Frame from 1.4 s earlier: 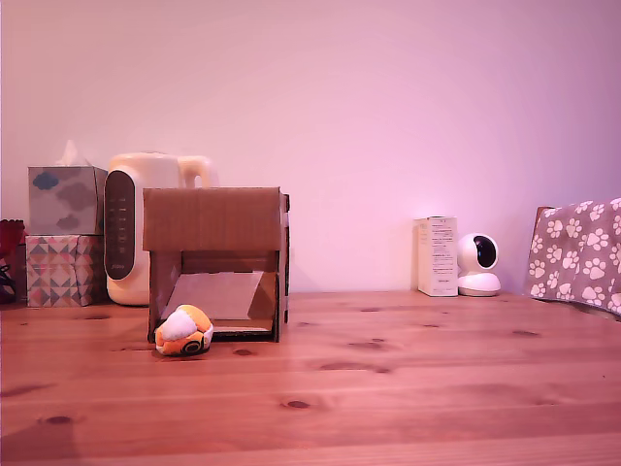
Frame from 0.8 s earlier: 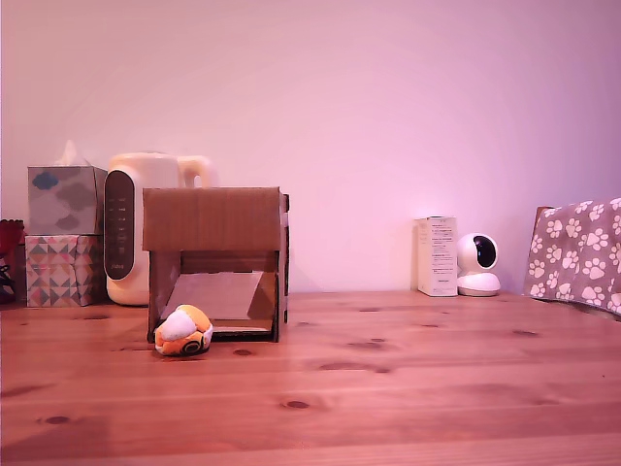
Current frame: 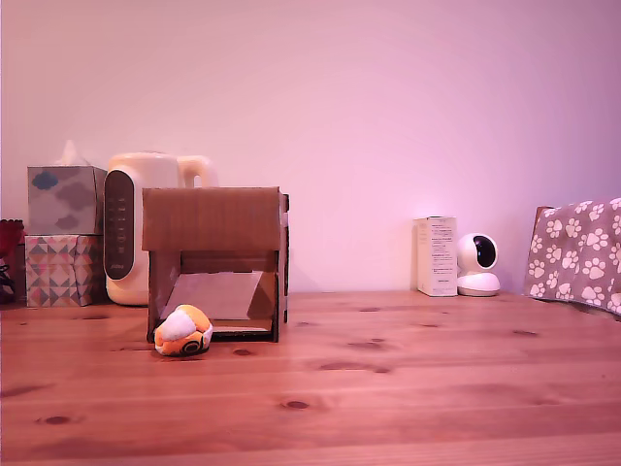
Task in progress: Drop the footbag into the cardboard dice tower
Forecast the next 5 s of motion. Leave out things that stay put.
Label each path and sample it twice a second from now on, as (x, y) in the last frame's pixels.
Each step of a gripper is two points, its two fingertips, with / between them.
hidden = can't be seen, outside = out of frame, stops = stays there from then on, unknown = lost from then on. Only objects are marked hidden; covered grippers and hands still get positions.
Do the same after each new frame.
orange and white footbag: (183, 331) (183, 331) (183, 331) (183, 331) (183, 331) (182, 321) (178, 295) (174, 270) (173, 210) (175, 99) (214, 130)
gripper: outside (66, 211)/(67, 211) (124, 258)/(124, 258) (130, 281)/(160, 270) (135, 297)/(194, 285) (162, 310)/(218, 300) (166, 336)/(200, 331) (183, 330)/(191, 329) (167, 216)/(174, 213) (174, 98)/(181, 95) (218, 97)/(224, 94)

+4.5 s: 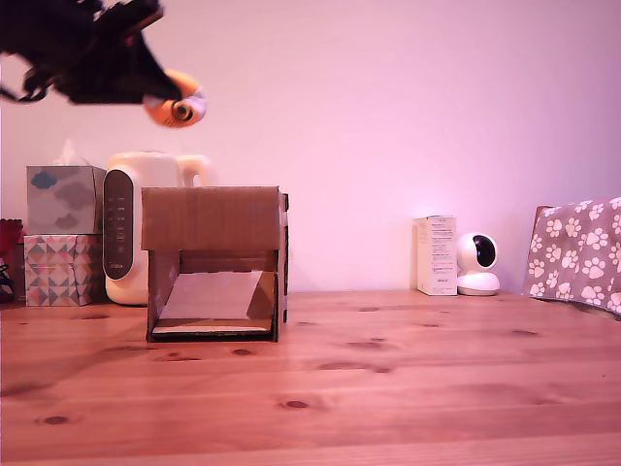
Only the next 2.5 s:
orange and white footbag: (175, 99) (214, 130) (216, 162) (191, 269) (179, 331) (179, 331)
gripper: (174, 98)/(181, 95) (218, 97)/(224, 94) (219, 164)/(224, 163) (195, 163)/(234, 150) (218, 87)/(220, 86) (187, 104)/(187, 104)

